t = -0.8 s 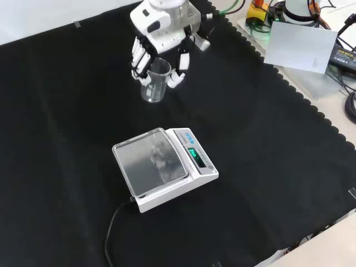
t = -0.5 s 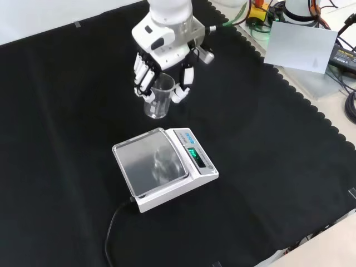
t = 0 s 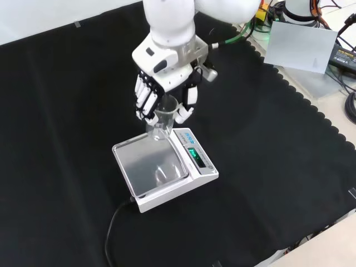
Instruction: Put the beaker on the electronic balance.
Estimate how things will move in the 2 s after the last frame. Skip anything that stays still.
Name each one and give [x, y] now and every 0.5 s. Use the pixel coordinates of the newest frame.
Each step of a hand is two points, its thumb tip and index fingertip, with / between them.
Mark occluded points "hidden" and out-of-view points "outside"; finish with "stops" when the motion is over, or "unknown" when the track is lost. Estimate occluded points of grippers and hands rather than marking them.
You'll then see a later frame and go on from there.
clear beaker: [162, 117] [162, 141] [162, 144] [161, 147] [161, 151]
white robot hand: [176, 118]/[156, 122] [175, 140]/[154, 146] [174, 144]/[153, 150] [174, 147]/[151, 155] [174, 150]/[150, 159]

